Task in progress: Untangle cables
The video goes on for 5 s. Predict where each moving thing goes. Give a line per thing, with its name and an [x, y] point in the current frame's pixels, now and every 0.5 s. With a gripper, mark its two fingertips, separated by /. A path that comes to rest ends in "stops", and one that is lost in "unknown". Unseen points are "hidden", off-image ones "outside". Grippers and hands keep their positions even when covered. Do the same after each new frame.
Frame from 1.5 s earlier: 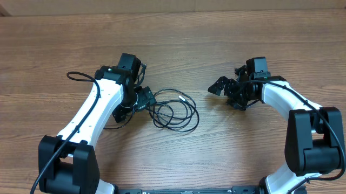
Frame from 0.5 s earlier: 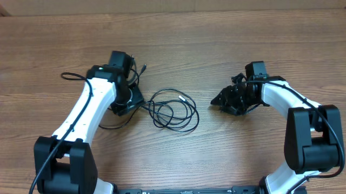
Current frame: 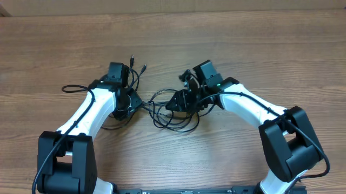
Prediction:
thin black cable: [132, 102] [132, 104] [132, 105] [132, 105] [132, 105] [131, 103] [131, 101] [132, 100] [159, 93] [188, 93] [188, 94]
black cable with black plugs: [171, 110] [172, 112] [172, 113] [172, 113] [173, 112] [174, 110] [173, 109] [174, 108] [195, 99] [223, 98] [215, 97]
black cable with silver plugs: [175, 109] [176, 110] [177, 112] [177, 112] [178, 112] [180, 110] [180, 110] [181, 109] [201, 97] [231, 94] [221, 93]
robot's left gripper: [127, 113]/[139, 105] [141, 114]/[148, 109] [141, 113]/[146, 112] [141, 113]/[141, 113] [137, 111]/[137, 111] [133, 108]/[144, 102] [138, 93]/[147, 86] [137, 98]/[151, 87] [162, 95]/[179, 83] [183, 97]/[199, 92] [183, 97]/[192, 95]
robot's right gripper: [169, 112]/[178, 112] [161, 116]/[172, 114] [162, 115]/[172, 114] [159, 117]/[169, 117] [155, 124]/[162, 124] [164, 120]/[164, 120] [164, 120]/[164, 120] [168, 118]/[168, 118] [220, 109]/[222, 109] [252, 107]/[253, 107] [233, 109]/[234, 109]

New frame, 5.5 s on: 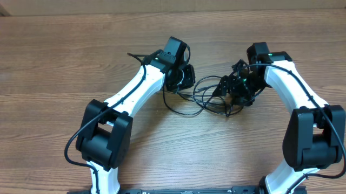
thin black cable: [183, 94] [182, 96] [180, 92] [178, 88] [160, 83] [137, 77] [115, 71] [119, 88] [127, 108] [127, 115] [127, 114]
black cable with black plugs: [212, 98] [214, 99] [213, 98] [213, 98] [210, 99] [205, 101] [201, 103] stops
black cable with silver plugs: [217, 95] [220, 96] [219, 96] [219, 96] [217, 98] [215, 100] [212, 102] stops
robot's left gripper: [192, 84]/[192, 84] [191, 96]/[204, 93] [216, 106]/[232, 108] [219, 102]/[219, 102] [210, 71]/[211, 71] [157, 36]/[157, 36] [78, 34]/[78, 34] [59, 68]/[60, 68] [101, 88]/[101, 88] [91, 99]/[113, 83] [112, 84]/[125, 79]
robot's right gripper: [216, 99]/[232, 105] [224, 81]/[235, 90] [251, 84]/[267, 100] [230, 94]/[251, 105] [217, 104]/[239, 112] [225, 102]/[249, 110] [236, 102]/[260, 110] [245, 101]/[268, 111] stops

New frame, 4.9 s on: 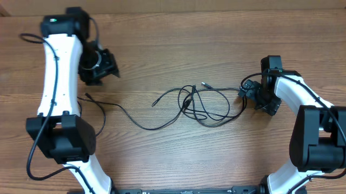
thin black cable: [127, 114] [127, 114] [127, 115] [125, 120] [112, 124] [100, 128] [92, 129] [88, 131] [67, 112] [39, 108] [29, 110]
robot's left gripper: [104, 84]/[119, 77] [143, 108]/[156, 109] [165, 114]/[178, 119] [168, 121]/[168, 121] [135, 92]/[135, 92] [112, 101]/[113, 101] [91, 114]/[102, 105] [94, 120]/[100, 114] [78, 93]/[78, 93] [36, 59]/[36, 59] [42, 90]/[42, 90]

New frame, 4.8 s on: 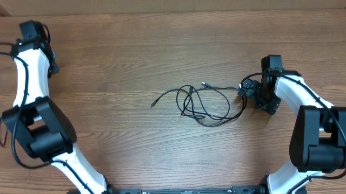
robot's left gripper: [36, 79]/[36, 79] [34, 94]/[52, 87] [43, 62]/[67, 50] [93, 75]/[116, 64] [161, 79]/[186, 79] [187, 95]/[214, 99] [191, 101]/[217, 105] stops
robot's right gripper: [243, 98]/[265, 109] [243, 97]/[265, 108] [243, 97]/[265, 108] [243, 97]/[265, 108] [235, 92]/[257, 102] [250, 90]/[273, 102] stops

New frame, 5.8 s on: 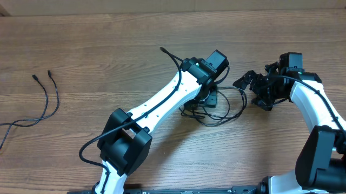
black cable with black plugs: [200, 104] [203, 105] [196, 78] [156, 62] [139, 64] hidden [61, 81] [48, 72] [57, 73] [47, 84] [47, 84]
black cable with silver plugs: [214, 103] [213, 106] [207, 83] [171, 72] [167, 77] stops
robot's left gripper: [194, 103]/[209, 103] [200, 100]/[201, 100] [186, 41]/[186, 41] [165, 14]/[165, 14] outside outside [16, 25]/[16, 25] [18, 30]/[18, 30] [49, 79]/[49, 79] [29, 97]/[45, 83] [80, 68]/[81, 68]
robot's right gripper: [236, 88]/[254, 101] [231, 94]/[252, 105] [237, 99]/[260, 110] [217, 87]/[232, 101] [202, 93]/[220, 100] [208, 93]/[229, 99] stops

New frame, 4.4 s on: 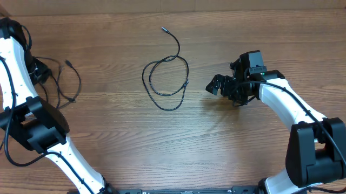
black cable with silver plugs: [167, 77] [167, 77] [167, 77] [167, 77] [167, 77] [173, 74] [171, 78] [169, 80] [173, 80] [156, 58] [112, 59]
robot's left gripper: [29, 96]/[44, 84] [66, 74]/[66, 74] [114, 65]/[138, 57] [146, 69]/[165, 68] [148, 81]/[164, 81] [169, 70]/[169, 70] [148, 78]/[150, 78] [142, 97]/[163, 95] [160, 101]/[160, 101] [145, 50]/[145, 50] [97, 57]/[97, 57]

